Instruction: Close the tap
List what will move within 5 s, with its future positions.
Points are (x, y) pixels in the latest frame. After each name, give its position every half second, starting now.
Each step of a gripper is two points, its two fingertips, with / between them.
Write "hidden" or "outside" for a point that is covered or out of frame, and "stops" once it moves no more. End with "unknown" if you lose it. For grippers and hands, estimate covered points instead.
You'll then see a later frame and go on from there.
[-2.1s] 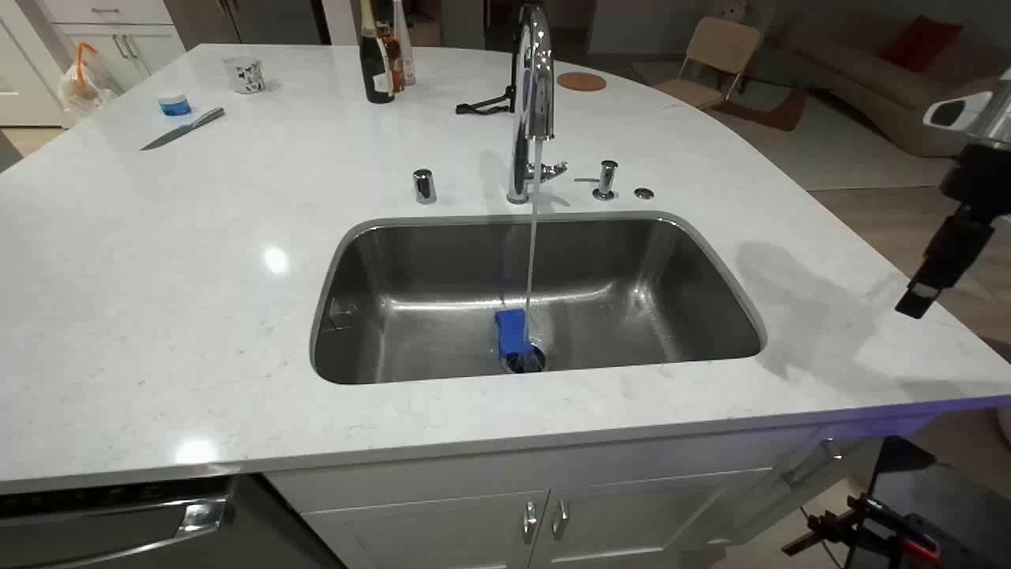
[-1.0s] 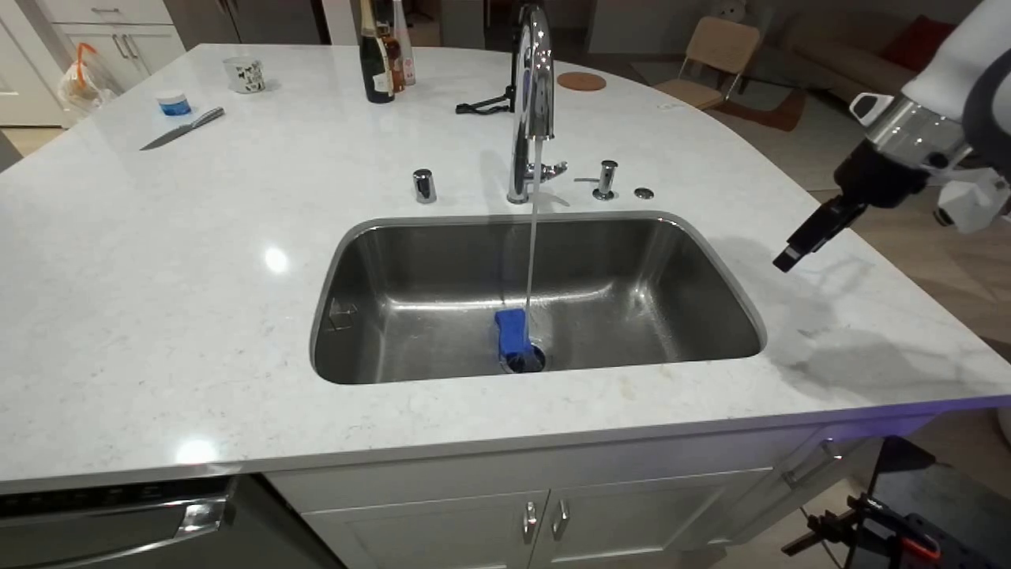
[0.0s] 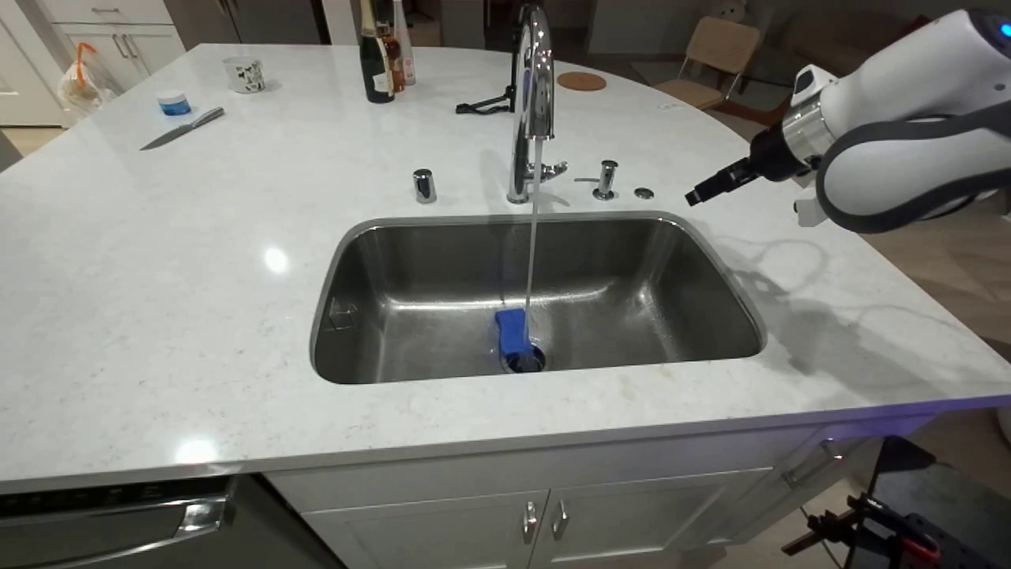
gripper: (727, 180)/(692, 199) (726, 184)/(692, 200) (699, 189)/(664, 203) (637, 184)/(601, 193) (612, 174)/(592, 178) (594, 167)/(594, 167) (590, 174)/(590, 174) (582, 175)/(582, 175) (575, 171)/(574, 171) (568, 174)/(568, 174) (559, 175)/(558, 175)

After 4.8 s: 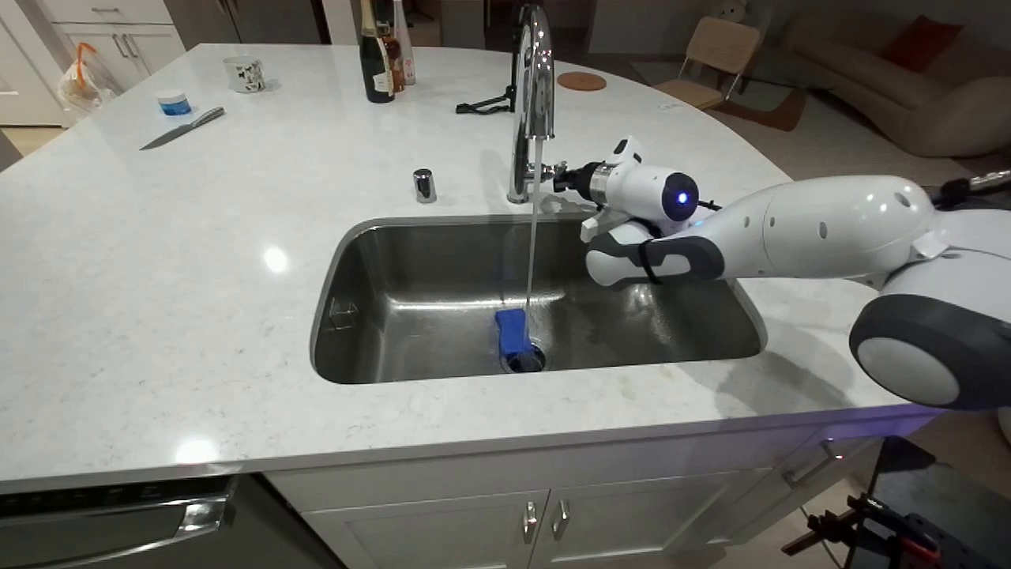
gripper: (560, 174)/(560, 175) (557, 176)/(557, 176) (557, 175)/(557, 175) (574, 159)/(574, 159) (568, 162)/(568, 162) (557, 164)/(557, 164) (557, 145)/(557, 145) (570, 144)/(570, 144) (592, 150)/(591, 151) (611, 169)/(610, 169) (627, 177)/(627, 177)

